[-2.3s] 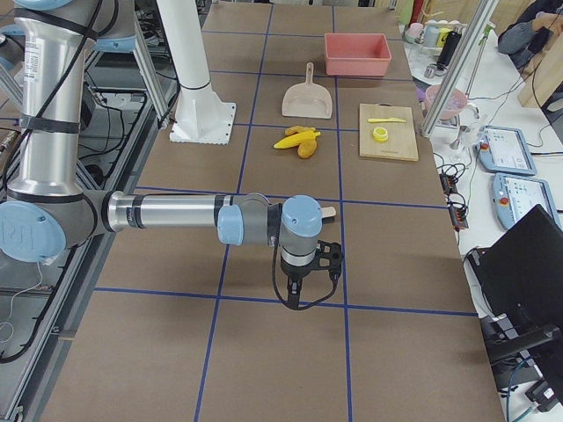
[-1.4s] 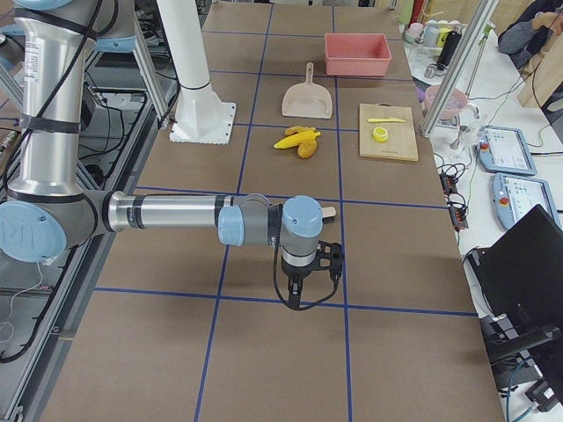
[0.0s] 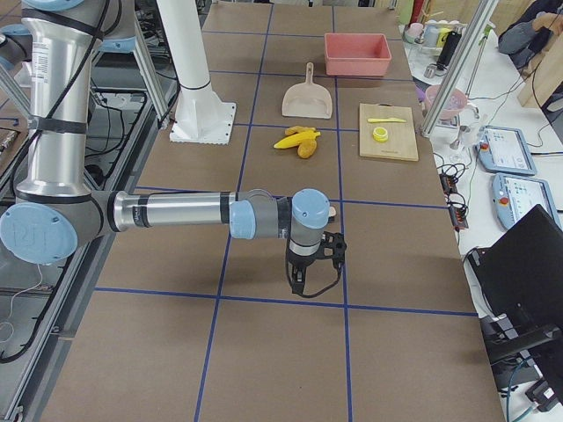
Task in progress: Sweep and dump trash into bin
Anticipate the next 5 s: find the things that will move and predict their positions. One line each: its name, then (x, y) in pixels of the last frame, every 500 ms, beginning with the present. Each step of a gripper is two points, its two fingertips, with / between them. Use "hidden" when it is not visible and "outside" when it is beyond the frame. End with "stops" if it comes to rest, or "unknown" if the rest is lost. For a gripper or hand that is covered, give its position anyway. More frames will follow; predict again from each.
beige hand brush: (299, 215) (299, 215) (299, 215) (299, 215) (299, 215) (302, 215) (305, 215) (314, 211) (322, 206) (328, 193) (333, 172)
robot's left gripper: (310, 4)/(310, 10) (310, 4)/(311, 9) (314, 2)/(314, 7) outside/(323, 3) outside/(324, 6) (329, 16)/(318, 25) (313, 44)/(298, 51) (313, 65)/(295, 69) (314, 75)/(296, 78) (315, 81)/(298, 83) (312, 83)/(296, 85)
robot's right gripper: (298, 253)/(297, 280) (297, 217)/(297, 241) (282, 203)/(284, 225) (271, 206)/(274, 227) (268, 214)/(270, 227) (268, 219)/(269, 225) (273, 217)/(274, 223) (284, 211)/(285, 217) (291, 207)/(291, 213) (294, 194)/(295, 201) (302, 168)/(303, 175)

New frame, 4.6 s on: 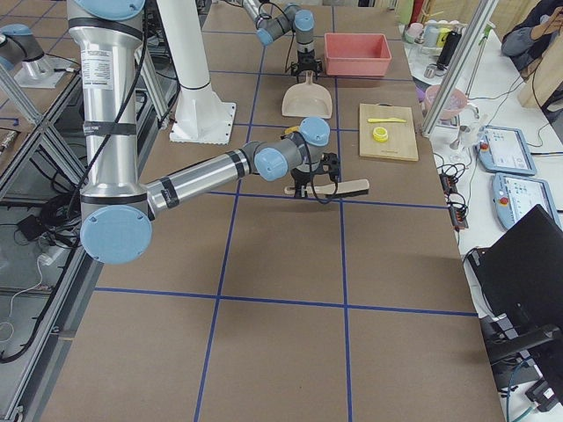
beige hand brush: (330, 189) (335, 166) (327, 164) (319, 164) (309, 162) (296, 151) (288, 147) (284, 149) (280, 152) (279, 144) (277, 134)
yellow toy corn cob: hidden hidden hidden hidden (296, 140) (296, 140) (296, 139) (297, 139) (298, 138) (298, 133) (299, 126)
robot's left gripper: (315, 81)/(298, 84) (309, 84)/(297, 85) (308, 82)/(303, 83) (312, 83)/(306, 84) (311, 86)/(305, 87) (305, 93)/(299, 93) stops
robot's right gripper: (297, 189)/(297, 196) (300, 160)/(301, 167) (293, 152)/(293, 159) (281, 162)/(282, 169) (276, 163)/(276, 170) (270, 145)/(270, 152) (259, 141)/(258, 148) (257, 147)/(257, 154) (254, 147)/(253, 153) (253, 140)/(252, 147) (250, 132)/(249, 138)

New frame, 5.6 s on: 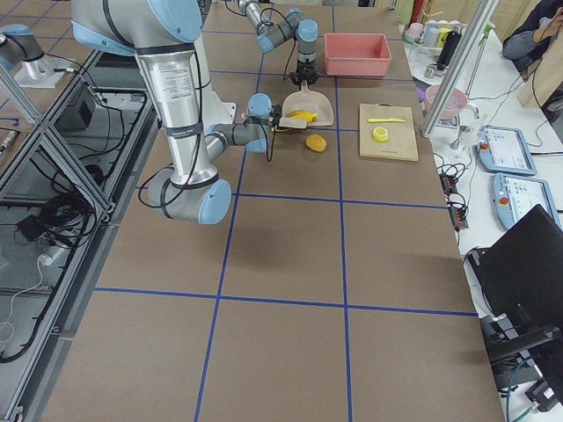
beige hand brush: (275, 122) (278, 117) (281, 112) (284, 106) (289, 123) (293, 139) (296, 147) (293, 130) (291, 117) (296, 115) (311, 120)
yellow toy corn cob: (299, 119) (300, 116) (301, 114) (303, 112) (303, 111) (303, 111) (303, 111) (304, 110) (306, 108) (306, 107) hidden
orange-brown toy potato: (316, 142) (316, 142) (316, 142) (316, 142) (316, 142) (316, 142) (317, 140) (320, 129) (321, 120) (320, 115) hidden
robot's right gripper: (252, 115)/(251, 120) (255, 104)/(254, 110) (258, 100)/(257, 105) (265, 99)/(264, 105) (275, 117)/(274, 123) (272, 150)/(271, 156) (266, 137)/(265, 143) (266, 119)/(265, 125) (267, 111)/(267, 116) (268, 105)/(267, 111) (269, 100)/(268, 105)

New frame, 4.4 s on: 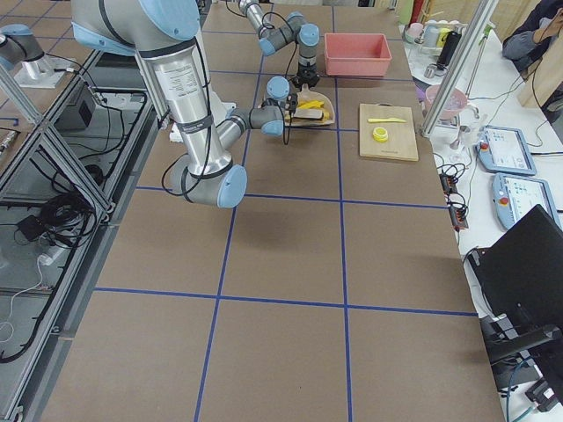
beige hand brush: (292, 113) (307, 119) (321, 124) (336, 129) (330, 152) (324, 174) (318, 197) (319, 189) (317, 194) (315, 200) (313, 200)
beige dustpan: (310, 104) (311, 103) (311, 103) (312, 103) (328, 79) (344, 56) (361, 32) (361, 8) (360, 4) (359, 3) (357, 13)
yellow toy corn cob: (306, 107) hidden hidden hidden hidden hidden (355, 35) (355, 13) (356, 8) (356, 5) (352, 18)
tan toy ginger root: (302, 103) (302, 103) (302, 103) (302, 104) (319, 80) (336, 56) (353, 32) (352, 10) (350, 6) (348, 4) (345, 16)
orange-brown toy potato: (320, 115) hidden hidden hidden hidden hidden (372, 30) (371, 7) (370, 3) (369, 1) (365, 15)
robot's left gripper: (306, 94)/(301, 95) (307, 95)/(301, 95) (308, 96)/(302, 96) (312, 96)/(306, 96) (330, 80)/(323, 81) (345, 53)/(339, 55) (349, 30)/(343, 33) (349, 11)/(344, 13) outside/(339, 1) outside (342, 4)/(338, 6)
robot's right gripper: (267, 107)/(267, 112) (268, 101)/(267, 107) (279, 99)/(277, 105) (302, 122)/(301, 128) (303, 150)/(302, 156) (290, 182)/(290, 188) (286, 195)/(286, 201) (286, 189)/(286, 195) (286, 190)/(286, 196) (281, 196)/(281, 201) (281, 193)/(281, 199)

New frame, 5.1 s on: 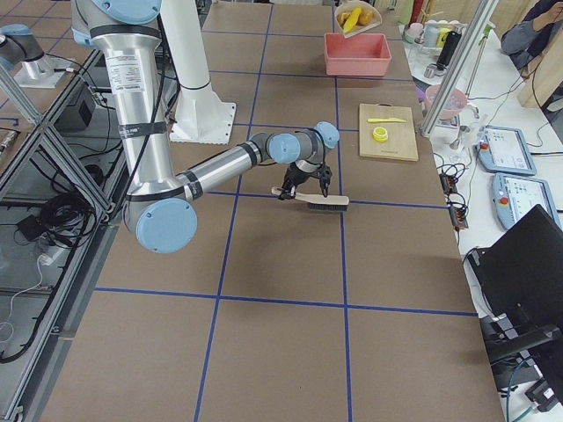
yellow toy corn cob: (352, 19) (348, 23) (346, 26) (355, 28) (360, 38) (365, 49) (369, 56) stops
tan toy ginger root: (345, 18) (340, 22) (336, 26) (341, 29) (346, 40) (350, 52) (354, 60) stops
orange-brown toy potato: (365, 17) (360, 21) (356, 26) (365, 32) hidden hidden hidden hidden hidden hidden hidden
robot's left gripper: (342, 5)/(337, 7) (337, 8)/(333, 10) (338, 2)/(333, 4) outside outside outside outside outside outside outside (331, 1)/(328, 4)
robot's right gripper: (281, 193)/(281, 199) (279, 193)/(278, 199) (278, 193)/(278, 199) (281, 190)/(281, 196) (282, 191)/(281, 196) (283, 189)/(282, 198) (283, 188)/(283, 198) (300, 179)/(298, 199) (320, 202)/(323, 224) (302, 246)/(307, 274) (291, 266)/(295, 296)

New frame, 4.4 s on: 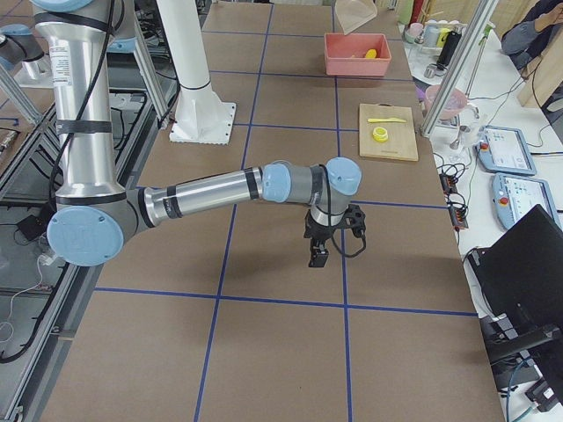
beige dustpan: (354, 9) (355, 8) (356, 8) (356, 15) (350, 46) (340, 71) (323, 86) (309, 100) (306, 104) (303, 108) (303, 108)
robot's left gripper: outside outside/(329, 2) (330, 4)/(328, 7) (337, 11)/(334, 13) (335, 37)/(331, 38) (327, 59)/(321, 60) (316, 74)/(310, 75) (307, 87)/(301, 88) (302, 94)/(297, 95) (306, 93)/(295, 94) (325, 70)/(306, 74)
robot's right gripper: (309, 236)/(314, 262) (291, 261)/(295, 290) (294, 282)/(300, 311) (301, 280)/(308, 310) (303, 273)/(311, 303) stops

